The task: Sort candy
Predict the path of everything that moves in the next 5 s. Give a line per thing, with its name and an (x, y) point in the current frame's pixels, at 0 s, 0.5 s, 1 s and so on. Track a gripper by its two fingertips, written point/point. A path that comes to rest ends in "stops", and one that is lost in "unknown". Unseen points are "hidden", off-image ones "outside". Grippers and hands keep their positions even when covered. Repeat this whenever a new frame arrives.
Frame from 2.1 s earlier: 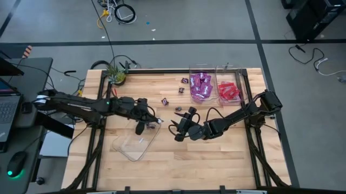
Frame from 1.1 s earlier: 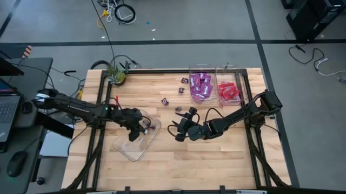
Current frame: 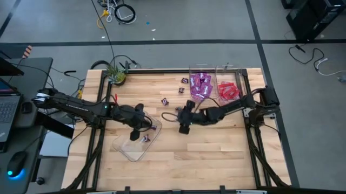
brown wrapped candy: (178, 109) hidden hidden hidden hidden hidden hidden hidden hidden hidden (171, 115)
robot's left gripper: (152, 126)/(152, 126) (153, 127)/(153, 127) (153, 127)/(153, 127) (153, 123)/(153, 123) (153, 123)/(153, 123) (153, 123)/(153, 123) (153, 123)/(153, 123) (153, 123)/(153, 123) (153, 123)/(153, 123) (153, 123)/(153, 123) (157, 121)/(157, 125)
robot's right gripper: (176, 119)/(178, 111) (182, 111)/(182, 105) (176, 110)/(176, 103) (177, 111)/(177, 105) (180, 110)/(180, 106) (179, 109)/(179, 109) (178, 109)/(179, 105) (178, 112)/(178, 107) (179, 111)/(179, 108) (178, 110)/(178, 110) (174, 115)/(174, 115)

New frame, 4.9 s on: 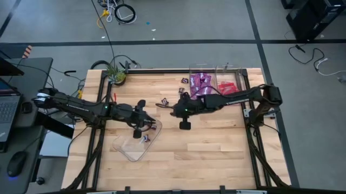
brown wrapped candy: (172, 114) (173, 125) (173, 131) (173, 131) hidden (174, 126) (172, 128) (171, 132) (171, 134) (169, 134) (163, 132)
robot's left gripper: (156, 121)/(156, 123) (165, 118)/(165, 125) (167, 121)/(167, 129) (167, 121)/(167, 129) (167, 121)/(167, 128) (167, 120)/(167, 128) (168, 123)/(167, 130) (172, 129)/(170, 136) (173, 131)/(172, 137) (172, 133)/(171, 135) (156, 130)/(156, 132)
robot's right gripper: (175, 113)/(175, 113) (172, 121)/(172, 121) (178, 125)/(178, 124) (174, 137)/(176, 131) (175, 132)/(176, 129) (177, 128)/(177, 128) (175, 130)/(175, 130) (173, 135)/(173, 135) (174, 135)/(174, 135) (174, 135)/(174, 133) (185, 122)/(186, 115)

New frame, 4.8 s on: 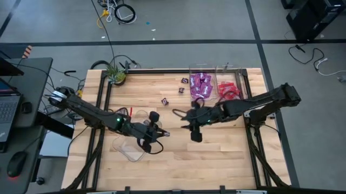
brown wrapped candy: (167, 134) (156, 128) (147, 123) stops
robot's left gripper: (166, 132)/(166, 134) (138, 130)/(138, 131) (139, 127)/(139, 128) (139, 126)/(139, 130) (136, 118)/(136, 119) (124, 107)/(126, 108) (119, 110)/(124, 113) (121, 112)/(126, 114) (121, 113)/(126, 115) (126, 109)/(129, 110) (142, 92)/(143, 94)
robot's right gripper: (181, 128)/(181, 122) (185, 123)/(186, 115) (185, 124)/(185, 117) (185, 124)/(185, 117) (187, 124)/(188, 117) (189, 123)/(190, 116) stops

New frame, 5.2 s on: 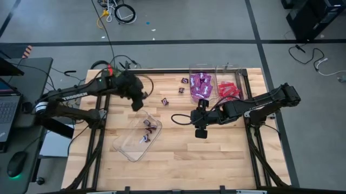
robot's left gripper: (145, 95)/(146, 98) (140, 119)/(140, 123) (138, 127)/(137, 130) (140, 127)/(139, 130) (144, 129)/(143, 134) (154, 121)/(154, 121) (163, 107)/(163, 107) (167, 100)/(168, 103) (168, 98)/(169, 104) (168, 103)/(168, 103) (169, 101)/(169, 101)
robot's right gripper: (191, 122)/(192, 116) (191, 122)/(192, 116) (191, 122)/(191, 116) (190, 123)/(191, 117) (190, 123)/(191, 116) (190, 118)/(191, 111) (188, 116)/(189, 109) (186, 129)/(188, 122) stops

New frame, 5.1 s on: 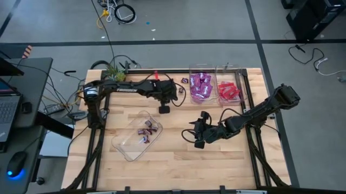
robot's left gripper: (170, 100)/(170, 100) (160, 105)/(160, 105) (143, 127)/(143, 127) (137, 134)/(137, 134) (141, 135)/(141, 137) (157, 115)/(157, 118) (170, 92)/(170, 92) (176, 92)/(176, 96) (177, 89)/(178, 94) (177, 84)/(177, 89) (173, 75)/(173, 78)
robot's right gripper: (188, 131)/(189, 124) (188, 131)/(190, 124) (188, 131)/(190, 124) (189, 131)/(190, 124) (188, 131)/(190, 124) (188, 130)/(189, 123) (196, 122)/(199, 114) (197, 122)/(199, 114) (197, 121)/(199, 113) (196, 120)/(199, 113) (188, 105)/(191, 98)

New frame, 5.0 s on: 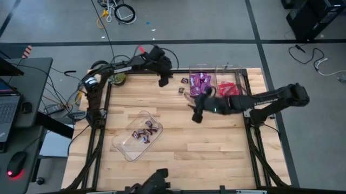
robot's left gripper: (173, 75)/(173, 78) (171, 61)/(171, 61) (161, 68)/(161, 68) (156, 77)/(156, 77) stops
robot's right gripper: (188, 105)/(191, 98) (182, 87)/(183, 83) (179, 89)/(180, 86) (181, 94)/(182, 89) (182, 92)/(183, 88) (183, 93)/(183, 92) (177, 94)/(177, 94) (176, 92)/(177, 89) (178, 92)/(179, 87) (180, 92)/(181, 89) (177, 88)/(177, 88)

